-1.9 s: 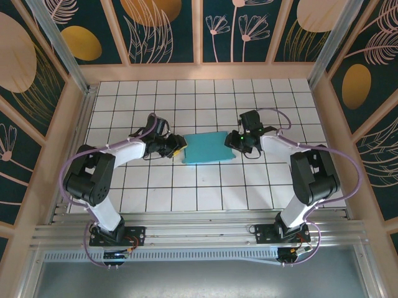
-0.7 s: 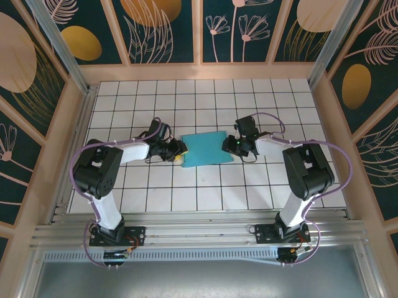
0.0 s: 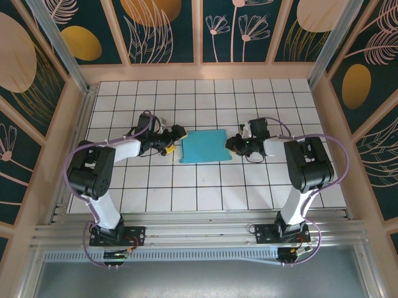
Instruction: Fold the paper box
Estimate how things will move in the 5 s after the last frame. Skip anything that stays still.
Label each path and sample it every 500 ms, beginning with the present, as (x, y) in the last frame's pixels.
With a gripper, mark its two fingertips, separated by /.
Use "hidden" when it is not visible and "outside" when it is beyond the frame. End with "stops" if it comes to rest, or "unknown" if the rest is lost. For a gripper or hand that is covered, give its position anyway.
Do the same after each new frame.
turquoise paper box: (205, 147) (208, 144) (211, 142) (212, 139) (212, 136) (212, 135) (212, 134) (207, 132) (203, 134) (203, 140) (203, 140)
robot's left gripper: (175, 146)/(186, 135) (184, 149)/(192, 139) (190, 143)/(193, 139) (193, 140)/(195, 136) (192, 138)/(194, 135) (193, 137)/(196, 133) (192, 138)/(196, 130) (168, 108)/(180, 98) (142, 102)/(164, 105) (141, 113)/(163, 117) (145, 115)/(166, 119)
robot's right gripper: (225, 147)/(228, 148) (228, 147)/(230, 148) (230, 144)/(232, 146) (231, 130)/(238, 133) (211, 154)/(220, 138) (213, 151)/(216, 138) (215, 140)/(217, 135) (215, 140)/(216, 135) (207, 139)/(207, 134) (204, 143)/(205, 137) (203, 144)/(204, 131)

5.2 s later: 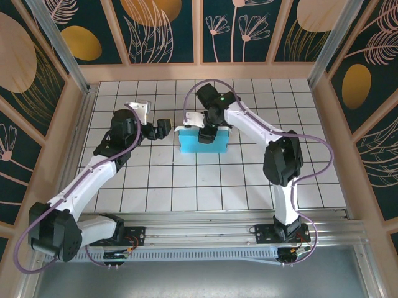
robot's left gripper: (147, 117)/(168, 120) (158, 117)/(173, 118) (163, 122)/(178, 124) (165, 124)/(179, 125) (170, 127)/(180, 127) (172, 126)/(178, 126) (176, 127)/(178, 127) stops
robot's right gripper: (202, 139)/(203, 126) (224, 121)/(233, 116) (229, 130)/(235, 131) (227, 129)/(231, 129) stops

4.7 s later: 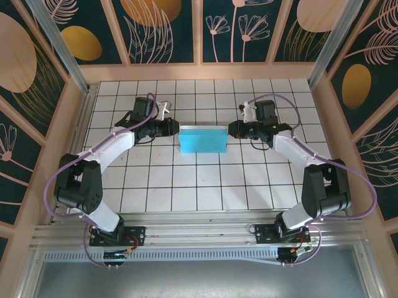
robot's right gripper: (227, 130)/(229, 130) (227, 131)/(228, 131) (227, 133)/(229, 133) (227, 133)/(231, 134) (229, 120)/(233, 122) (228, 120)/(232, 126) (226, 124)/(230, 129) (226, 126)/(229, 130) (226, 127)/(229, 131) stops

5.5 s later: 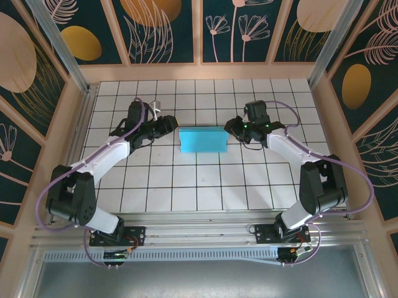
turquoise paper box: (203, 140) (203, 140) (203, 139) (203, 140) (203, 141) (203, 141) (203, 141) (203, 141) (203, 143) (204, 151) (205, 161)
robot's left gripper: (172, 126)/(177, 123) (176, 131)/(180, 127) (178, 132)/(180, 130) (176, 136)/(180, 133) (171, 131)/(178, 127) (177, 134)/(181, 131) (177, 135)/(182, 132) (177, 134)/(181, 132) (178, 135)/(179, 135) (178, 154)/(183, 151) (176, 162)/(184, 158)
robot's right gripper: (226, 129)/(230, 133) (226, 129)/(230, 132) (225, 129)/(229, 132) (226, 127)/(231, 130) (228, 120)/(235, 123) (227, 129)/(231, 132) (226, 129)/(231, 131) (226, 132)/(230, 134) (226, 134)/(228, 135) (227, 160)/(232, 162) (230, 160)/(237, 163)

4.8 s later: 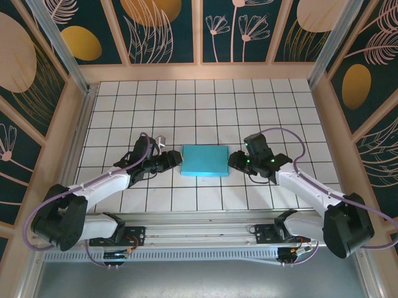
turquoise paper box: (205, 161) (205, 161) (204, 146) (198, 110) (199, 99) stops
robot's left gripper: (175, 161)/(182, 158) (179, 159)/(187, 156) (182, 145)/(188, 142) (177, 108)/(182, 105) (178, 102)/(183, 98) (176, 98)/(182, 94) (161, 98)/(176, 90) (126, 114)/(148, 110) (104, 139)/(128, 133) (99, 144)/(122, 137) (104, 138)/(126, 133)
robot's right gripper: (231, 161)/(238, 164) (224, 160)/(230, 163) (222, 147)/(226, 149) (215, 111)/(219, 113) (215, 96)/(219, 99) (214, 98)/(219, 101) (222, 82)/(231, 86) (248, 105)/(269, 109) (266, 137)/(287, 141) (267, 136)/(288, 138) (268, 134)/(289, 137)

